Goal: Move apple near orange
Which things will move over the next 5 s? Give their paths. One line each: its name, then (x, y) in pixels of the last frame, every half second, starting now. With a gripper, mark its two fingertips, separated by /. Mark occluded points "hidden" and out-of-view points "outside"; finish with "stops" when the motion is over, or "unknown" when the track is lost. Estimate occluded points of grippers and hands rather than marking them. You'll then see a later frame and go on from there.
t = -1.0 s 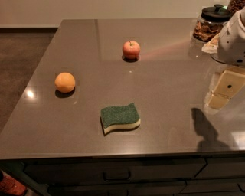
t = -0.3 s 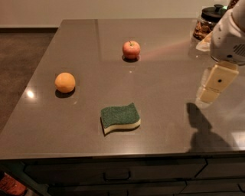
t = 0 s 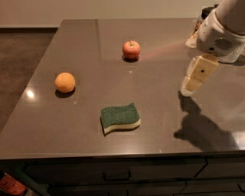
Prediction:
red apple: (131, 50) (131, 50) (131, 50) (131, 50) (131, 50) (131, 50) (131, 50) (130, 50) (128, 50) (124, 52) (111, 57)
robot gripper: (186, 94)/(187, 44) (171, 83)/(178, 39) (153, 72)/(167, 36) (140, 66)/(157, 34) (132, 62)/(150, 34) (125, 59)/(144, 34) (119, 57)/(138, 34) (121, 54)/(129, 41) (120, 52)/(125, 43) (116, 55)/(121, 45) (104, 63)/(108, 51)

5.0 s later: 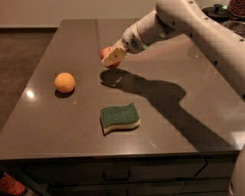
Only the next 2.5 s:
red apple: (111, 57) (97, 60) (91, 64) (88, 68) (86, 71) (84, 73)
robot gripper: (104, 63)/(108, 51) (91, 67)/(95, 54) (86, 71)/(89, 59) (83, 76)/(86, 63) (82, 78)/(85, 65) (81, 81)/(84, 68)

